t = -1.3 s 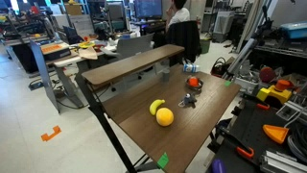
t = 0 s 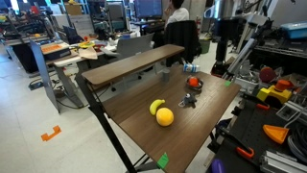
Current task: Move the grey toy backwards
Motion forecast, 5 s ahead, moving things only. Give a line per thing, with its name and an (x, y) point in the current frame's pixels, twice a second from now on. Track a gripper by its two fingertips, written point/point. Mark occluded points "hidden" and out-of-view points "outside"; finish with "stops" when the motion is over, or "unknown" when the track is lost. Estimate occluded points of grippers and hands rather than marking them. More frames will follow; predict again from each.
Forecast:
grey plush toy: (189, 99) (189, 99) (189, 99) (188, 96) (183, 89) (171, 78) (156, 73) (152, 76) (155, 80) (158, 84) (160, 85)
gripper: (221, 61)/(219, 69) (203, 87)/(201, 97) (191, 92)/(190, 102) (188, 95)/(187, 100) (185, 95)/(185, 97) (170, 81)/(170, 82) (151, 73)/(150, 74) (150, 84)/(150, 85) (152, 86)/(151, 87) (153, 86)/(153, 87) (161, 84)/(158, 91)

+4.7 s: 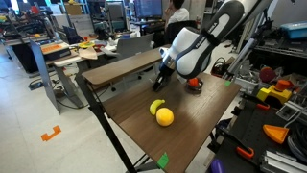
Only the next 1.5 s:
gripper: (156, 85)/(154, 88) (164, 84)/(161, 93) (173, 82)/(171, 92) (188, 69)/(185, 79)

